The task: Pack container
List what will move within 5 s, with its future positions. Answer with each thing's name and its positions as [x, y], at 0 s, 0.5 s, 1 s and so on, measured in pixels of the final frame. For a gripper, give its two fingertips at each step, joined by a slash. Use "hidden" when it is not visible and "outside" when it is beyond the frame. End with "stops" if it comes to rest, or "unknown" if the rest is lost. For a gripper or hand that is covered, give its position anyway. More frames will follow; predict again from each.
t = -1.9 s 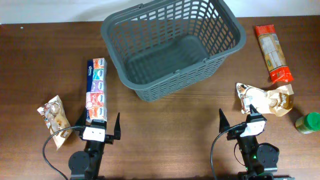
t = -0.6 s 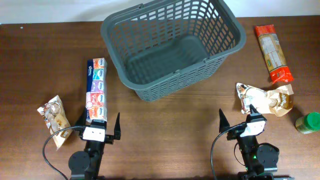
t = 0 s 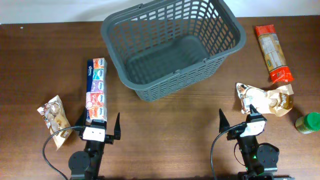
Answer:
robot's left gripper: [90, 109]/[117, 113] [90, 109]/[117, 113] [95, 110]/[121, 114] [119, 115]/[139, 126] [122, 117]/[140, 128] [121, 115]/[139, 127] [67, 115]/[107, 130] [75, 138]/[109, 143] [94, 113]/[123, 132] [141, 63]/[165, 98] [126, 64]/[159, 86]
robot's right gripper: [222, 110]/[248, 105] [222, 110]/[248, 105] [222, 110]/[248, 105] [215, 112]/[236, 110] [250, 105]/[282, 109] [228, 104]/[255, 99] [248, 87]/[282, 91] [244, 66]/[277, 66] [233, 59]/[262, 59] [232, 62]/[261, 61] [242, 44]/[275, 44]

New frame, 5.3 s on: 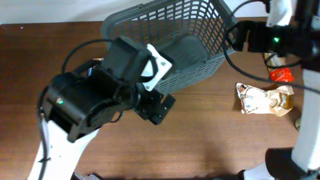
robot's left gripper: [145, 82]/[173, 104] [164, 102]/[187, 128] [169, 108]/[187, 128] [170, 109]/[170, 109] [176, 112]/[176, 112] [172, 114]/[172, 114] [168, 111]/[168, 111] [163, 104]/[163, 104] [161, 100]/[161, 100] [157, 96]/[157, 96] [156, 95]/[156, 95]
robot's right gripper: [226, 34]/[254, 35] [220, 33]/[246, 35] [220, 31]/[246, 33] [231, 34]/[231, 34] [232, 33]/[232, 33] [228, 35]/[228, 35] [228, 37]/[228, 37] stops

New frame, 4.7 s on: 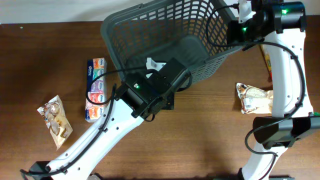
gray plastic basket: [172, 48] [172, 48] [171, 46] [172, 46] [173, 45] [175, 44] [177, 43] [179, 43] stops
robot's left gripper: [157, 96]/[157, 96] [153, 93]/[153, 93] [149, 91]/[149, 91] [147, 90]/[147, 90] [138, 87]/[138, 87] [129, 83]/[129, 83] [127, 78]/[127, 78] [121, 76]/[121, 76] [127, 81]/[127, 81] [145, 83]/[145, 83] [149, 80]/[149, 80]
robot's right gripper: [229, 39]/[229, 39] [229, 40]/[229, 40] [229, 42]/[229, 42] [229, 45]/[229, 45] [229, 48]/[229, 48] [229, 49]/[229, 49] [230, 53]/[230, 53] [230, 55]/[230, 55] stops

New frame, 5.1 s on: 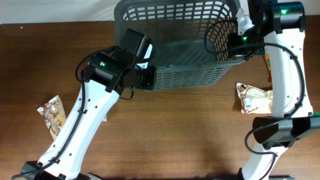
robot's left gripper: [148, 79]/[148, 79] [143, 76]/[143, 76] [141, 77]/[141, 77] [89, 100]/[89, 100] [77, 107]/[77, 107] [78, 107]/[78, 107] [81, 103]/[81, 103] stops
robot's right gripper: [230, 55]/[230, 55] [230, 57]/[230, 57] [231, 46]/[231, 46] [286, 27]/[286, 27] [285, 36]/[285, 36] [268, 34]/[268, 34] [252, 33]/[252, 33] [247, 33]/[247, 33] [242, 33]/[242, 33] [241, 34]/[241, 34] [245, 35]/[245, 35]

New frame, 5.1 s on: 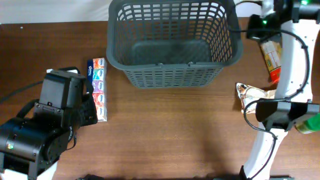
robot's left gripper: [81, 103]/[81, 103] [62, 102]/[63, 101] [18, 112]/[52, 93] [21, 110]/[53, 92] stops
robot's right gripper: [252, 38]/[252, 38] [301, 43]/[301, 43] [313, 84]/outside outside outside outside [319, 105]/outside [319, 109]/outside [312, 110]/outside [311, 110]/[319, 134] [310, 109]/[319, 133]

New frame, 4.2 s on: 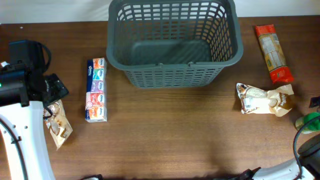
robot's right gripper: [312, 110]/outside [309, 111]/[317, 135] [309, 110]/[318, 133] [308, 111]/[316, 134] [308, 110]/[316, 133] [308, 110]/[316, 133] [308, 110]/[317, 133] [308, 111]/[316, 134] [304, 113]/[312, 136] [305, 112]/[313, 135] [301, 114]/[310, 137]

